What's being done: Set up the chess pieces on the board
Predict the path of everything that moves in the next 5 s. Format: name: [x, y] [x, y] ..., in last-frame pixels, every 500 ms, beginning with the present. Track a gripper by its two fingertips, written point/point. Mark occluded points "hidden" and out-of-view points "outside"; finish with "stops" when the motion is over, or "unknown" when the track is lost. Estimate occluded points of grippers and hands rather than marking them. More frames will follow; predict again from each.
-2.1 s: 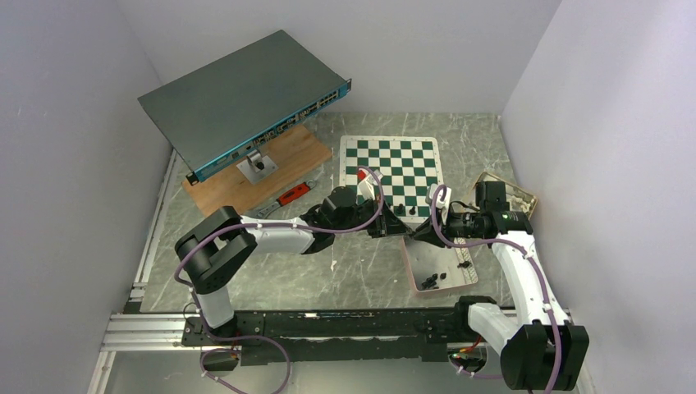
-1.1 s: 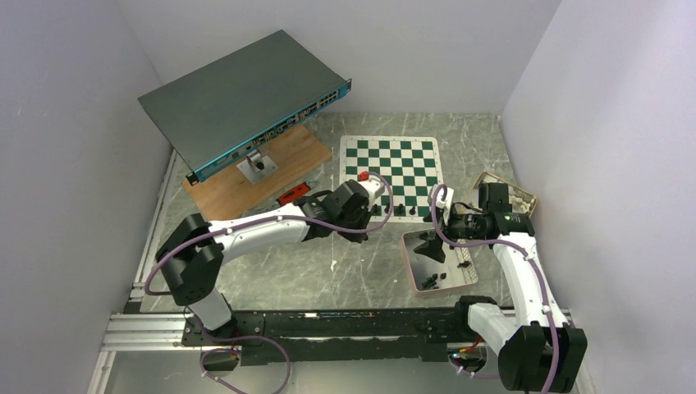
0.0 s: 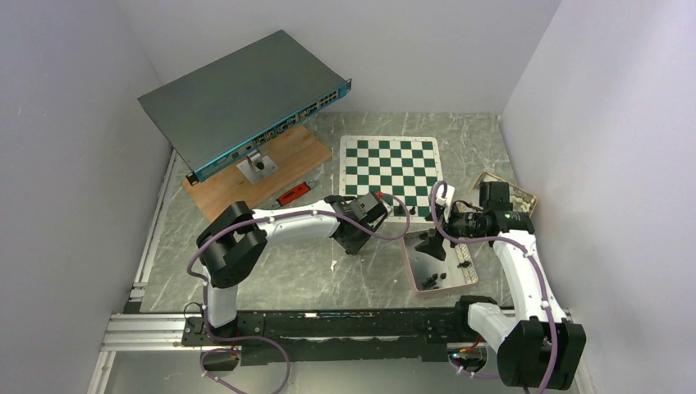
black chess piece: hidden hidden [348, 250] [348, 250] [348, 250] [348, 250] [382, 230] [418, 208] hidden hidden hidden
robot's left gripper: [347, 245]/[354, 251] [331, 220]/[356, 240] [299, 210]/[324, 229] [289, 212]/[315, 231] [285, 210]/[312, 229] stops
robot's right gripper: [416, 247]/[425, 219] [409, 259]/[405, 228] [373, 244]/[360, 227] [358, 246]/[348, 234] [352, 250]/[346, 243] [349, 252]/[347, 249] [363, 243]/[363, 243] [416, 206]/[416, 205] [426, 205]/[426, 204] stops

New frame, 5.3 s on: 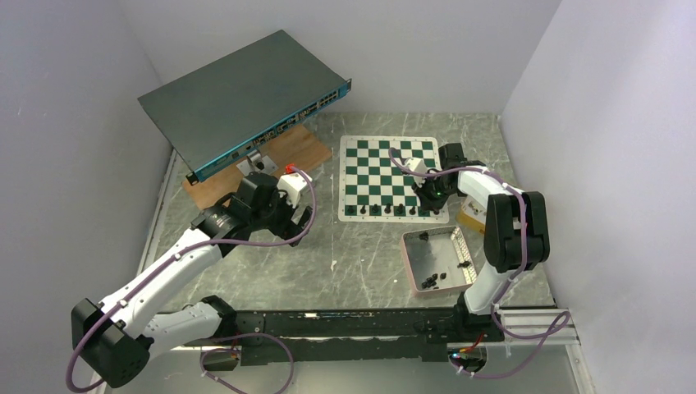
robot's right gripper: [423, 208]/[423, 208] [424, 209]/[424, 208] [421, 211]/[426, 205] [420, 206]/[423, 196] [428, 251]/[426, 239] [438, 266]/[435, 254] [443, 268]/[441, 256] [439, 277]/[436, 267] [436, 276]/[434, 269] [433, 274]/[433, 274] [432, 240]/[432, 240]

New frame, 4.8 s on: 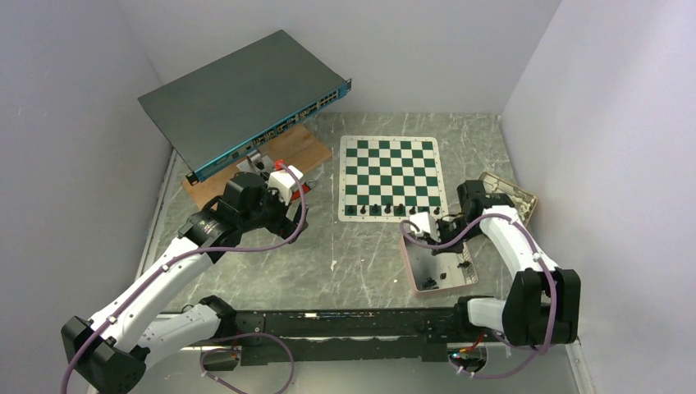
robot's right gripper: [433, 251]/[433, 251] [426, 210]/[426, 209] [421, 196]/[421, 196] [423, 196]/[423, 196] [422, 197]/[422, 197] [421, 198]/[421, 198] [421, 196]/[422, 196] [421, 196]/[422, 196] [421, 198]/[421, 197] [420, 199]/[422, 197] [421, 185]/[427, 180]

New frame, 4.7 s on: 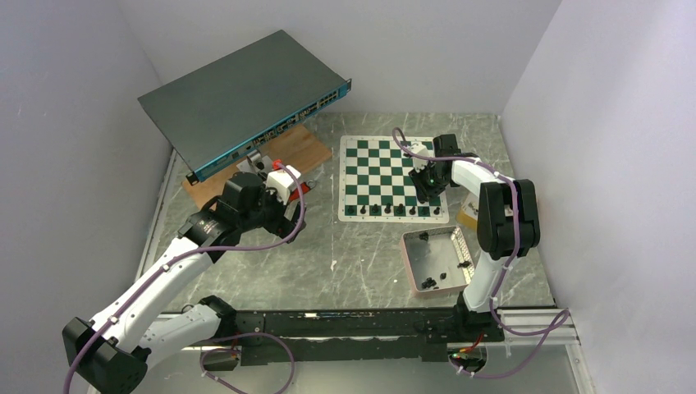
robot's right gripper: [419, 199]/[423, 195] [424, 183]/[431, 176] [431, 237]/[431, 226] [449, 275]/[445, 264] [448, 273]/[444, 264] [447, 274]/[444, 266] [446, 278]/[441, 268] [441, 272]/[441, 272] [434, 235]/[434, 234] [432, 203]/[432, 203] [434, 198]/[434, 198]

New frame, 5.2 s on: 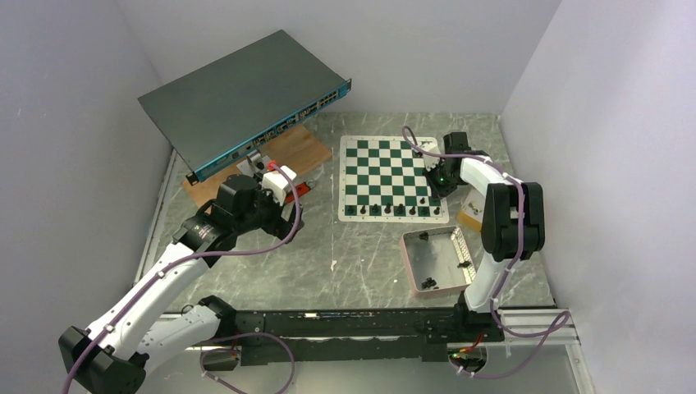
black pawn: [430, 282] [430, 282] [430, 282] [430, 282] [430, 282] [430, 282] [430, 282] [415, 284] [409, 284] [409, 284] hidden
pink-rimmed metal tray: [439, 260] [439, 260] [439, 260] [439, 260] [439, 260] [439, 260] [439, 260] [426, 263] [420, 263] stops
robot's right gripper: [434, 197]/[434, 196] [434, 197]/[434, 197] [433, 198]/[434, 197] [432, 198]/[437, 195] [437, 183]/[443, 176] [426, 246]/[426, 237] [413, 263]/[413, 263] [398, 271]/[398, 270] [399, 266]/[397, 262] [418, 279]/[413, 272] [415, 284]/[409, 277]

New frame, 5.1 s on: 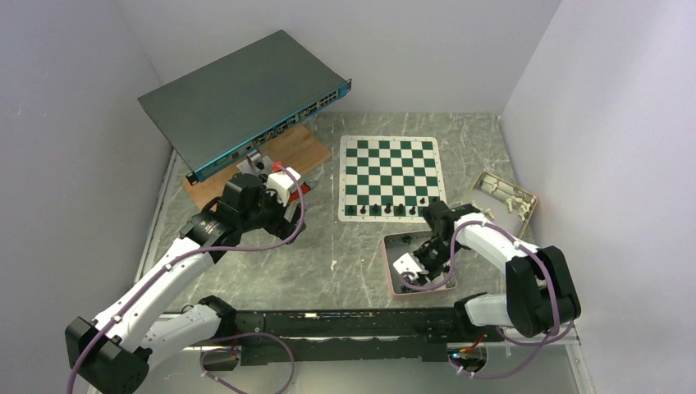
robot's right gripper: [415, 284]/[409, 277] [410, 284]/[407, 280] [407, 275]/[407, 274] [409, 236]/[409, 235] [411, 206]/[411, 205] [412, 197]/[412, 196] stops

